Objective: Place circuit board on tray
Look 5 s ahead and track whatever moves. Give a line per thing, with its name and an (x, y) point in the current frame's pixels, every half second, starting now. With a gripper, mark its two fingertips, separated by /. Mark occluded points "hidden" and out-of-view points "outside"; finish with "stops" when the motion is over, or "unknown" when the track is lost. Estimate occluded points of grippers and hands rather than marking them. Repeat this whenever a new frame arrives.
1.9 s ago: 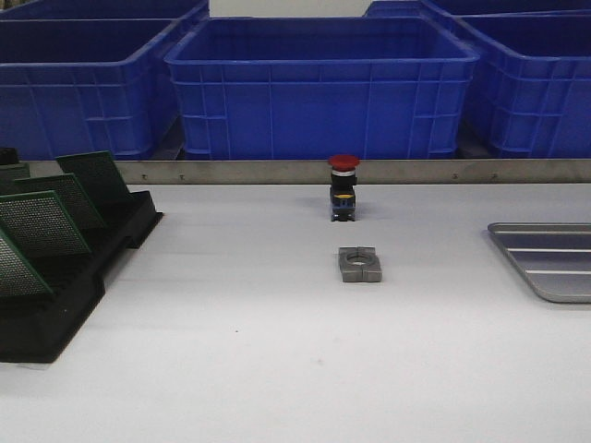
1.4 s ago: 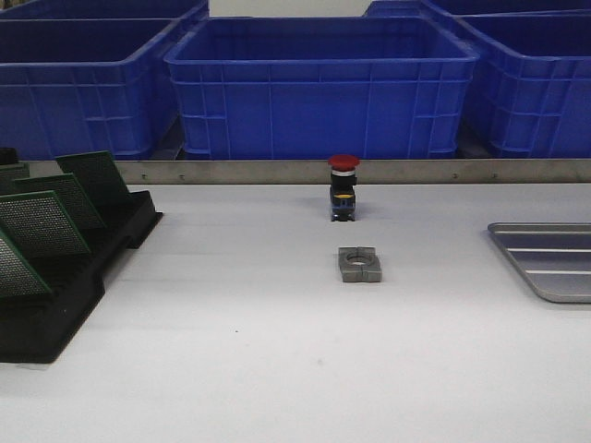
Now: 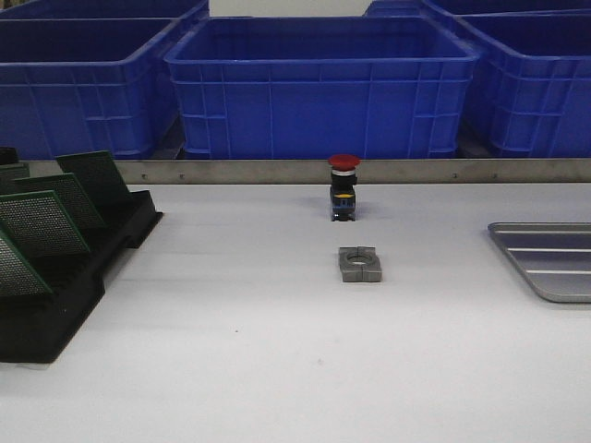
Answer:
green perforated circuit board: hidden hidden hidden hidden hidden hidden (7, 74) (141, 75) (199, 152) stops
robot's left gripper: outside outside outside outside outside outside outside (134, 65)/(134, 66) (202, 150)/(202, 151) stops

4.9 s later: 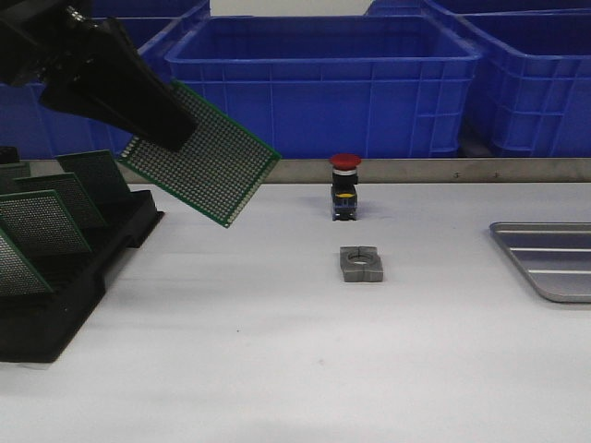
green perforated circuit board: (199, 153) (199, 153) (199, 153) (199, 153) (199, 154) (198, 159) (231, 148) (401, 156) (542, 175) (559, 231) (551, 253)
robot's left gripper: (203, 150)/(203, 150) (203, 150)/(203, 150) (203, 150)/(203, 150) (203, 150)/(203, 150) (203, 150)/(203, 150) (202, 150)/(202, 153) (201, 136)/(206, 156) (199, 133)/(206, 154) (199, 133)/(207, 154) (203, 128)/(212, 147) (203, 128)/(212, 146)
robot's right gripper: outside outside (420, 88)/(459, 88) (257, 137)/(288, 118) (192, 177)/(222, 159) (202, 168)/(203, 167) (232, 157)/(233, 157) (406, 152)/(407, 152) (567, 182)/(568, 182) (578, 234)/(583, 237) (560, 224)/outside

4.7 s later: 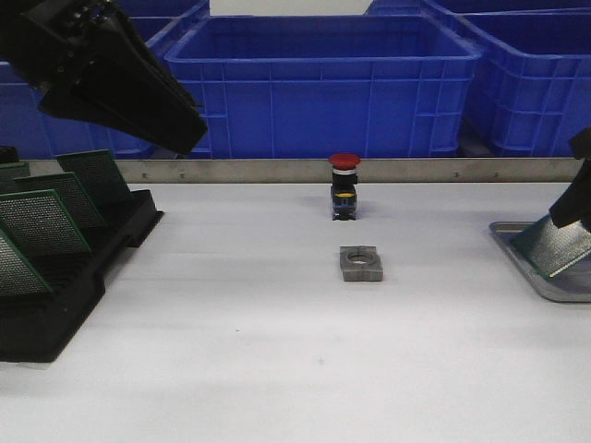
green perforated circuit board: (555, 244) (549, 259) stops
green perforated circuit board: (36, 225) (36, 225) (36, 225) (36, 225) (36, 225) (36, 225) (34, 210) (30, 173) (97, 135) (183, 120) (198, 116)
robot's left gripper: (203, 128)/(212, 146) (203, 128)/(212, 146) (125, 98)/(130, 122) (32, 129)/(18, 172) (51, 193)/(38, 234) (54, 219)/(47, 241) (52, 224)/(51, 227) (37, 182)/(36, 183) (99, 137)/(99, 138) (204, 107)/(204, 107) (216, 108)/(216, 109)
robot's right gripper: (565, 229)/outside (563, 197)/outside (580, 78)/outside (583, 56)/outside (582, 56)/outside (582, 56)/outside (582, 56)/outside (581, 56)/outside (558, 61)/outside (408, 91)/(420, 82) (291, 121)/(299, 92)

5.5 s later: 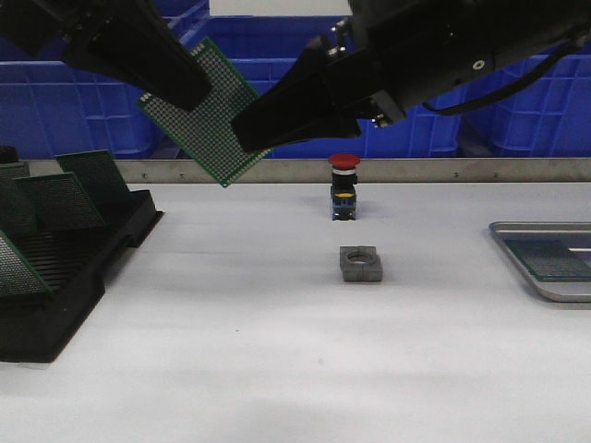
green perforated circuit board: (213, 112) (211, 113) (224, 106) (354, 127) (483, 148) (584, 175) (574, 228) (568, 260) stops
robot's left gripper: (216, 108)/(216, 108) (217, 106)/(217, 107) (215, 90)/(219, 114) (209, 71)/(222, 98) (211, 69)/(225, 94) (216, 67)/(230, 90) (217, 67)/(230, 90) (217, 68)/(230, 90) (205, 66)/(206, 67) (109, 7)/(109, 7) outside
robot's right gripper: (232, 140)/(260, 130) (241, 145)/(245, 143) (246, 138)/(247, 138) (372, 134)/(373, 135) (541, 165)/(542, 166) outside outside outside outside outside outside

